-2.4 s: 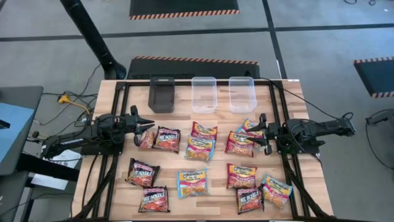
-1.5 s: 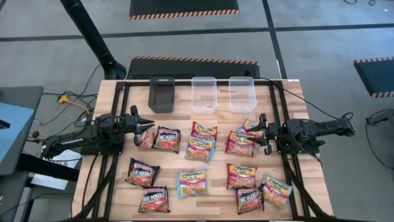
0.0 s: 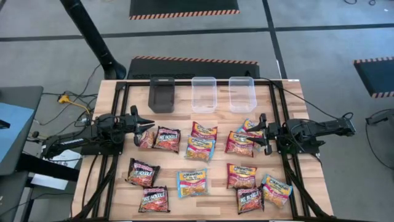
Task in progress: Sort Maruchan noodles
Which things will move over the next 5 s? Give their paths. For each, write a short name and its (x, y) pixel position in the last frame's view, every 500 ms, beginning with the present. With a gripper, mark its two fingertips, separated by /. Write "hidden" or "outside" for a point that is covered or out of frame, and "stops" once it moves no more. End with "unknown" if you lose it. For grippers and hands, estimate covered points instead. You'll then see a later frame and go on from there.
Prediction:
robot's right gripper: (246, 139)/(245, 131) (247, 139)/(245, 131) (247, 137)/(246, 130) (250, 131)/(249, 124) (257, 122)/(258, 111) (278, 112)/(279, 99) (262, 112)/(263, 98) (229, 116)/(230, 104) (214, 127)/(215, 117) (205, 137)/(206, 127) (202, 145)/(203, 136)

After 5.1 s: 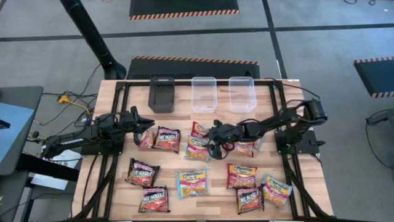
blue Maruchan noodle packet: (200, 149) (198, 150) (199, 148) (201, 147) (210, 125) (219, 104) (230, 82) (234, 81) (239, 80) (242, 80) (242, 81)
robot's right gripper: (202, 146)/(203, 137) (200, 149)/(201, 140) (202, 147)/(202, 146) (203, 144)/(203, 144) (211, 128)/(211, 127) (224, 99)/(224, 99) (234, 83)/(234, 82) (243, 77)/(243, 77) (244, 79)/(244, 78) (243, 80)/(244, 80) (241, 81)/(241, 81)

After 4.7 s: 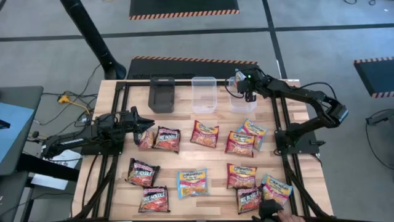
robot's right gripper: (243, 81)/(243, 81) (243, 80)/(243, 79) (244, 81)/(244, 78) (244, 80)/(244, 77) (244, 80)/(245, 77) (242, 81)/(242, 78) (242, 81)/(243, 78) (243, 83)/(244, 80) (243, 81)/(246, 79) (242, 93)/(244, 91) (244, 93)/(247, 91)

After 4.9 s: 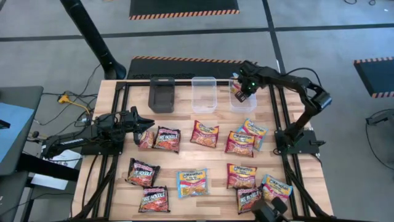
robot's left gripper: (155, 121)/(155, 123) (155, 121)/(155, 123) (155, 121)/(155, 123) (155, 121)/(155, 123) (153, 116)/(155, 123) (147, 114)/(148, 121) (153, 113)/(153, 121) (163, 120)/(163, 127) (167, 132)/(167, 139) (169, 135)/(169, 142) (169, 136)/(169, 142)
robot's right gripper: (244, 93)/(246, 92) (243, 89)/(245, 87) (244, 89)/(246, 87) (239, 94)/(241, 91) (229, 105)/(232, 103) (208, 112)/(209, 109) (203, 117)/(203, 114) (204, 120)/(204, 116) stops

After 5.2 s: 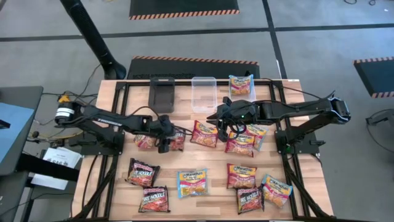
black Fire Noodle packet: (172, 139) (172, 140) (172, 140) (172, 136) (170, 119) (164, 94) (159, 79) (159, 76) (160, 77) (160, 80) (161, 82)
robot's left gripper: (170, 136)/(170, 142) (170, 140)/(170, 141) (171, 141)/(171, 142) (173, 137)/(173, 137) (169, 118)/(169, 118) (163, 92)/(163, 92) (157, 78)/(157, 78) (160, 74)/(160, 74) (162, 78)/(162, 78) (163, 81)/(163, 81) (162, 83)/(162, 84)

